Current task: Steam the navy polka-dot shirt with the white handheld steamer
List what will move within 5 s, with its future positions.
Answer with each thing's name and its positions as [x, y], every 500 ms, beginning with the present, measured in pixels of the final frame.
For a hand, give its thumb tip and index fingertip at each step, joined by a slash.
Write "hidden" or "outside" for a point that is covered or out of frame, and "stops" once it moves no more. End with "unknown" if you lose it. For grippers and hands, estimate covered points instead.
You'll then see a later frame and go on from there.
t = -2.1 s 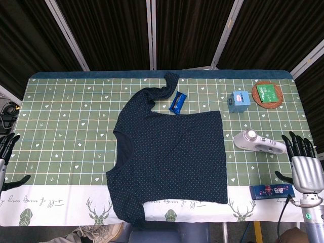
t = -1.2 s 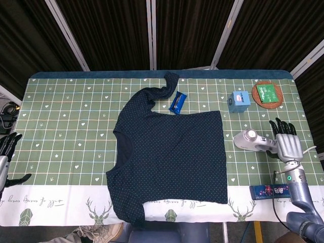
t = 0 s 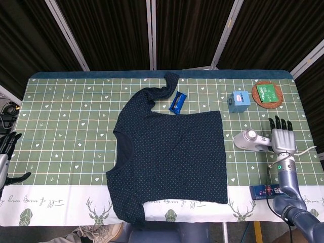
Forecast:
white handheld steamer: [257, 142] [256, 140] [254, 136] [233, 137] [197, 157] [181, 173] [181, 175] [188, 170] [202, 163] [197, 166] [187, 177]
left robot hand: [30, 173]/[21, 134] [31, 173]/[23, 134] [32, 173]/[23, 134] [33, 173]/[24, 134] [32, 173]/[24, 134] [33, 173]/[24, 135] [33, 174]/[26, 135] [34, 175]/[27, 136] stops
right robot hand: [268, 147]/[269, 118] [266, 146]/[266, 125] [263, 142]/[262, 126] [246, 141]/[241, 126] [210, 156]/[200, 142] [192, 169]/[181, 157] [192, 172]/[180, 159] [200, 168]/[189, 156] [213, 164]/[204, 150] [208, 166]/[198, 154] [198, 175]/[186, 164]

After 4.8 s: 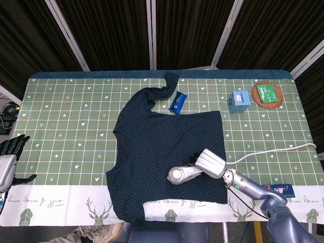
white handheld steamer: [189, 173] [184, 183] [199, 172] [206, 166] [188, 178] [185, 182] [202, 176] [214, 167] [236, 138] [251, 131] [256, 134]
right robot hand: [200, 171]/[189, 160] [195, 181]/[183, 170] [211, 172]/[200, 160] [218, 167]/[208, 154] [200, 177]/[189, 165] [197, 180]/[185, 169] [217, 175]/[206, 163] [226, 167]/[216, 153] [246, 143]/[240, 127] [258, 137]/[256, 120] [259, 142]/[256, 116]

